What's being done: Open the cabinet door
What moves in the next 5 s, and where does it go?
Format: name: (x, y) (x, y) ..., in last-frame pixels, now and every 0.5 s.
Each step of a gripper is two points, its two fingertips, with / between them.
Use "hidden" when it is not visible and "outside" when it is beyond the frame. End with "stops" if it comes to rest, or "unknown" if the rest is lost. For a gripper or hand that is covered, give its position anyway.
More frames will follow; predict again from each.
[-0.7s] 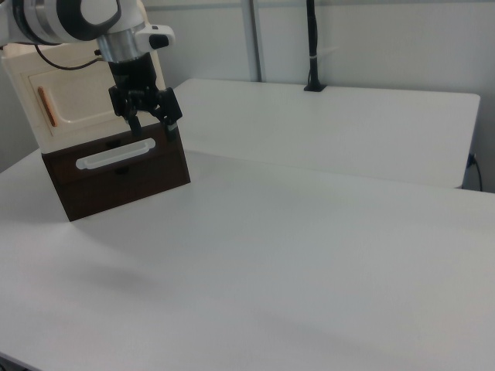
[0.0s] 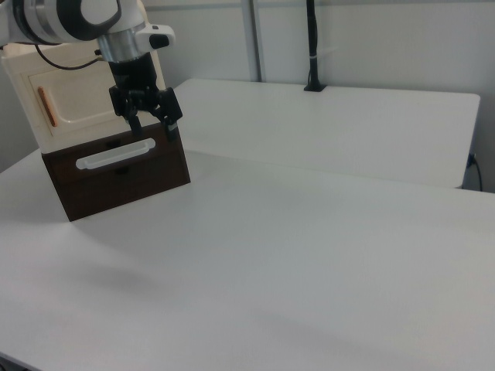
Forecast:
gripper: (173, 140)/(141, 136) (156, 137)/(123, 135) (105, 122)/(67, 122) (73, 106)/(33, 112) (65, 110)/(31, 118) (59, 101)/(33, 108) (53, 100)/(35, 105) (52, 101)/(40, 104) (49, 103)/(44, 105) (64, 118)/(50, 120) (76, 94)/(44, 99)

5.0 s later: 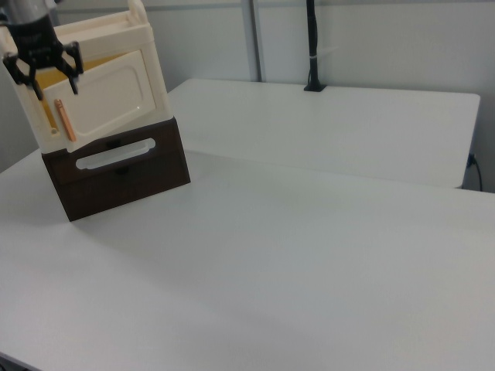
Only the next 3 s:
cream cabinet door with orange handle: (101, 100) (103, 100) (104, 101) (119, 99) (156, 94) (178, 91) (175, 93)
gripper: (76, 94)/(44, 100) (57, 78)/(22, 85) (40, 77)/(5, 83) (64, 95)/(30, 100) (122, 101)/(86, 103) (153, 121)/(117, 122) (177, 142)/(143, 140)

